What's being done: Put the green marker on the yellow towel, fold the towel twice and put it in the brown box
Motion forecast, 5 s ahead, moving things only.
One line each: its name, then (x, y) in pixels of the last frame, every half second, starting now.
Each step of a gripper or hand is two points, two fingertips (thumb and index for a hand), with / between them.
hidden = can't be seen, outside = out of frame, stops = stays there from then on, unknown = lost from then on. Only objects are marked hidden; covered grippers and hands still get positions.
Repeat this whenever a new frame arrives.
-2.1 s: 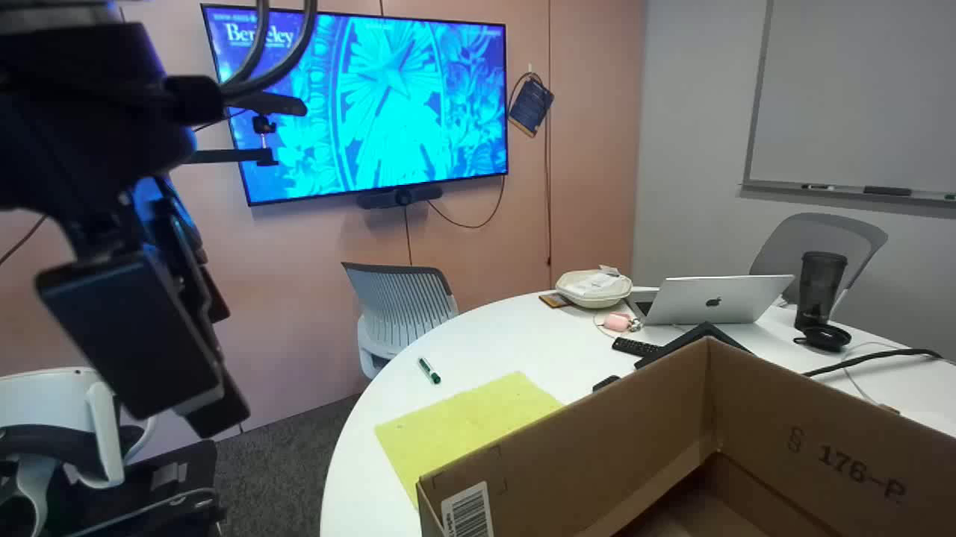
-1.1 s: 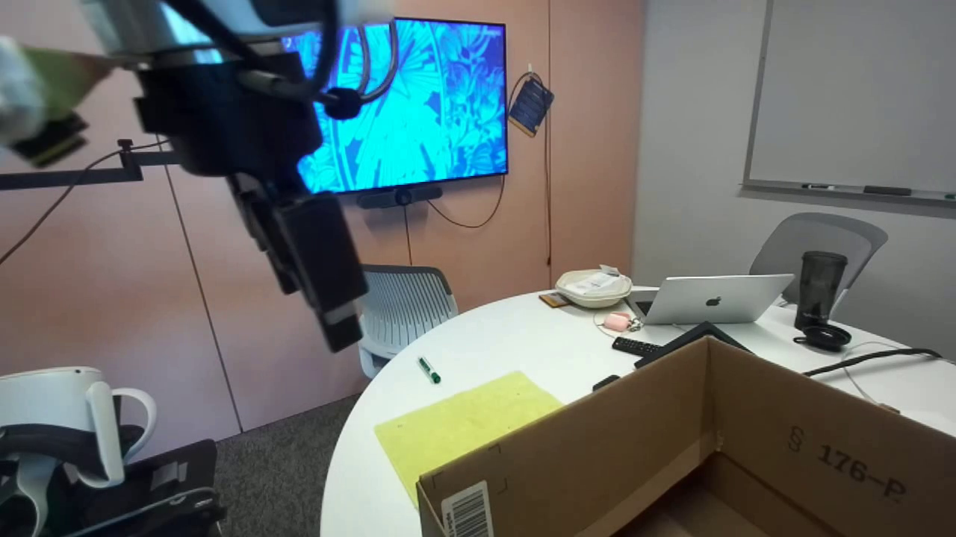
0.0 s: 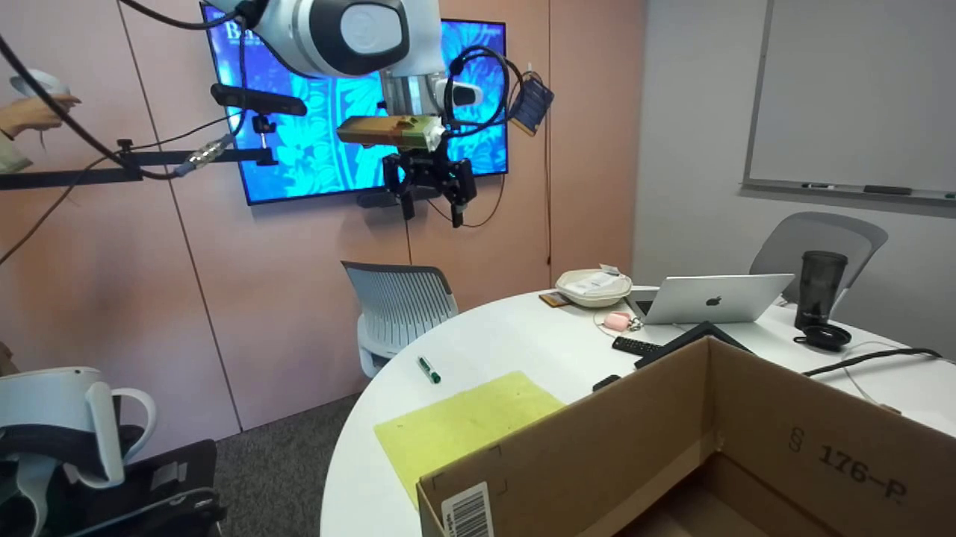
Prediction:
green marker: (429, 370) (429, 370) (429, 370) (429, 370) (429, 370) (429, 370) (429, 370) (429, 370) (429, 369) (430, 365) (441, 351)
human hand: (60, 97)/(81, 101) (92, 127)/(111, 130) (87, 167)/(108, 169) (95, 199)/(113, 197) (100, 213)/(116, 210) (106, 227)/(120, 224) (117, 242)/(131, 239) (128, 255)/(141, 252) outside outside outside
gripper: (459, 226)/(414, 220) (470, 240)/(427, 238) (481, 271)/(441, 267) (480, 316)/(442, 311) (472, 338)/(435, 334) (454, 340)/(418, 345) (440, 348)/(407, 357) (437, 364)/(404, 372) (438, 367)/(418, 372) (433, 367)/(428, 368) (442, 350)/(436, 352)

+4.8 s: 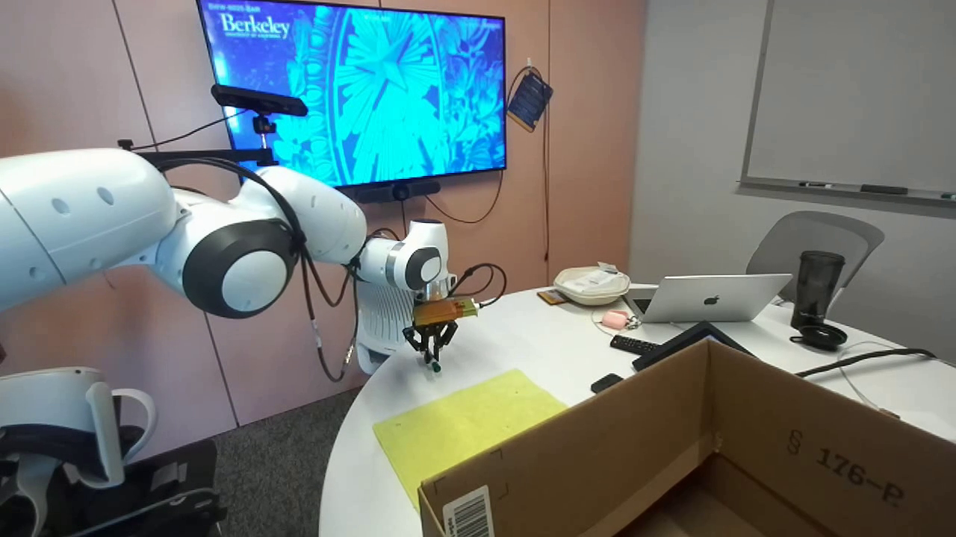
green marker: (432, 359) (455, 339) (482, 355) (486, 388) (491, 419) (494, 428) stops
gripper: (436, 360)/(430, 362) (459, 339)/(452, 340) (489, 354)/(480, 354) (493, 388)/(485, 386) (496, 423)/(489, 418) (495, 436)/(491, 429) (499, 443)/(498, 436) (499, 443)/(498, 435) (494, 439)/(491, 431) (497, 443)/(487, 427) (507, 450)/(488, 413)

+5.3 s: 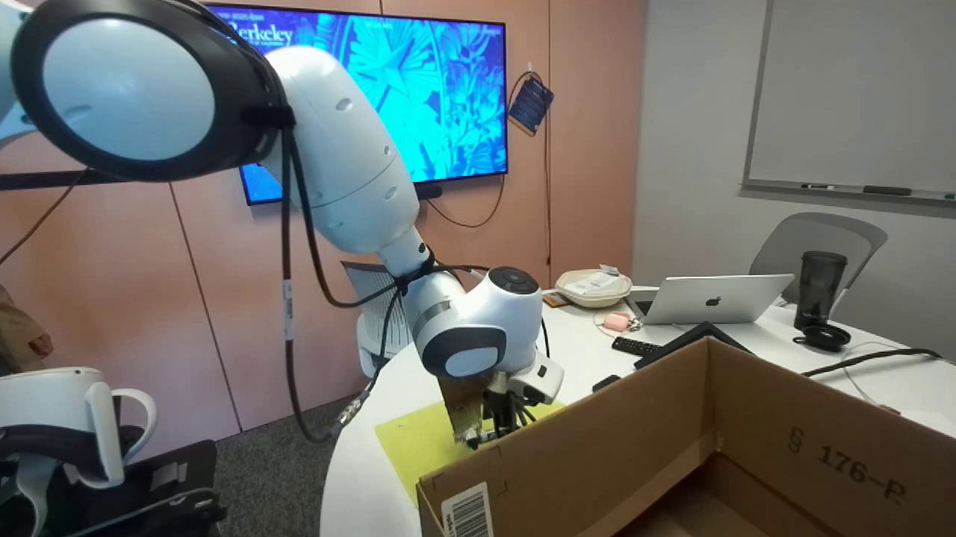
gripper: (506, 461)/(488, 420) (494, 512)/(479, 463) (468, 536)/(458, 486) (452, 534)/(444, 486) outside/(455, 506) outside/(451, 504) outside/(447, 498) (455, 523)/(453, 509) (450, 509)/(450, 505) (454, 498)/(453, 494) (455, 468)/(453, 465)

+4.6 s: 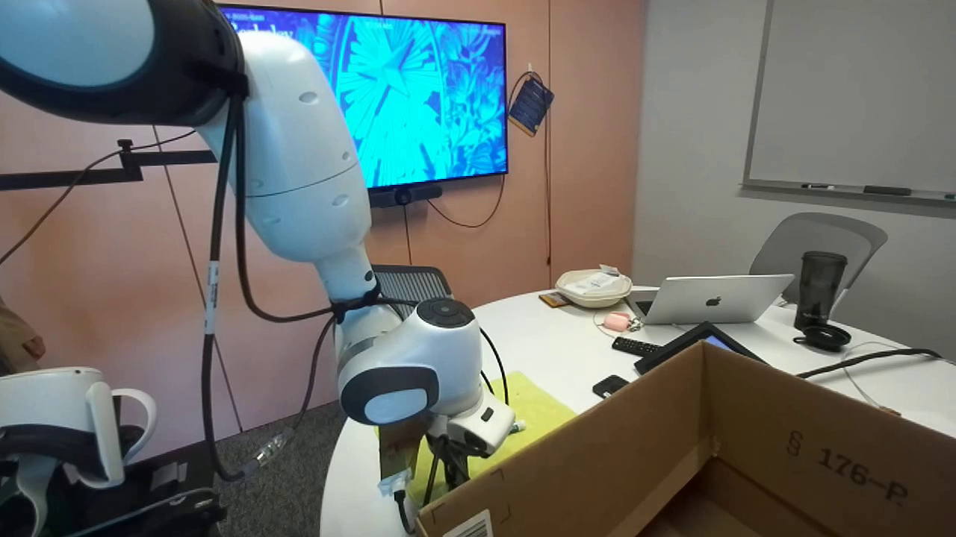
yellow towel: (478, 434) (475, 428) (468, 422) (448, 417) (433, 418) stops
gripper: (456, 495)/(455, 491) (453, 458)/(452, 455) (432, 406)/(430, 404) (387, 398)/(385, 395) (376, 414)/(370, 409) (393, 413)/(366, 396) (397, 415)/(356, 400) (394, 439)/(345, 438) (386, 442)/(338, 455) (383, 431)/(344, 455) (391, 422)/(357, 450)

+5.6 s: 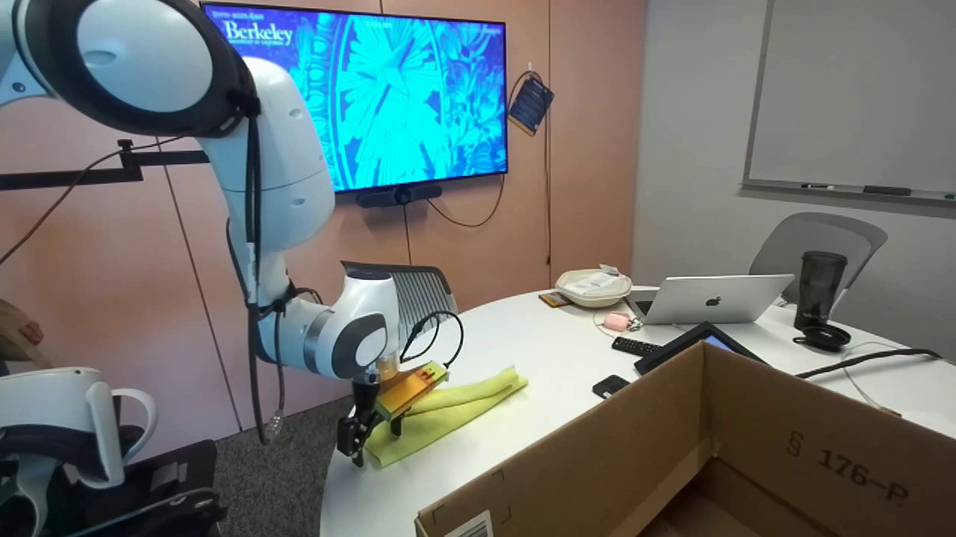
yellow towel: (433, 418) (434, 419) (435, 420) (433, 422) (430, 426) (427, 430) (435, 423) (442, 415) (449, 409) (457, 410) (459, 409)
human hand: outside outside outside outside outside outside outside (11, 229)/(23, 225) (30, 247)/(48, 245) (36, 254)/(57, 252) (38, 237)/(61, 234)
gripper: (395, 433)/(360, 461) (403, 445)/(366, 473) (406, 449)/(373, 471) (398, 460)/(388, 466) (397, 466)/(393, 468) (392, 473)/(388, 475) (401, 452)/(397, 454) (422, 412)/(418, 414) (441, 395)/(437, 396) (456, 413)/(452, 414) (472, 407)/(452, 412)

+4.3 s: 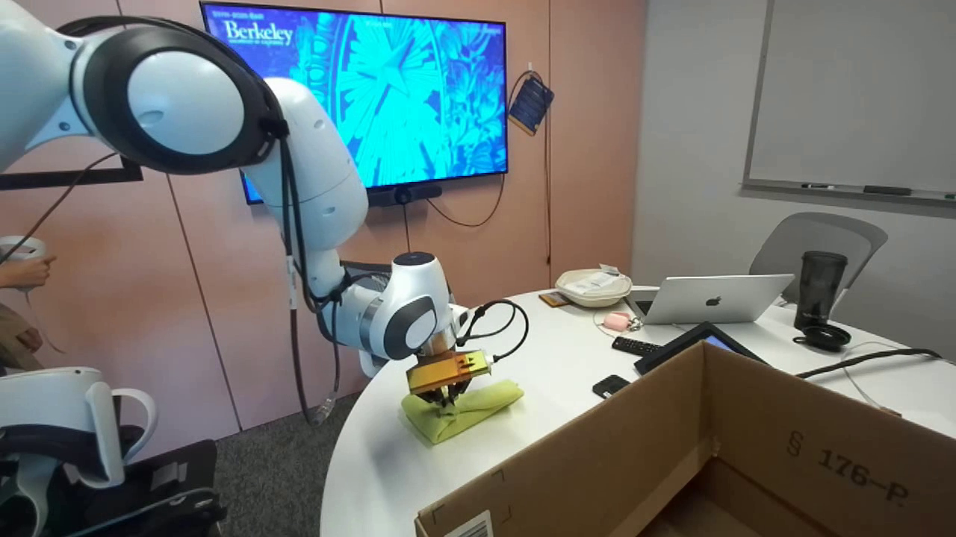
yellow towel: (456, 410) (458, 410) (461, 409) (462, 409) (462, 409) (462, 409) (464, 409) (466, 409) (472, 408) (483, 407) (494, 406)
human hand: (36, 260)/(55, 258) (37, 243)/(59, 240) (39, 226)/(64, 222) (62, 229)/(89, 225) (92, 239)/(120, 236) (99, 252)/(127, 249) outside outside outside outside outside
gripper: (451, 408)/(447, 409) (465, 411)/(454, 413) (488, 398)/(452, 405) (510, 386)/(469, 391) (523, 384)/(483, 380) (534, 394)/(496, 383) (533, 410)/(497, 395) (534, 418)/(498, 401) (532, 416)/(506, 402) (529, 409)/(524, 406) (539, 408)/(536, 406)

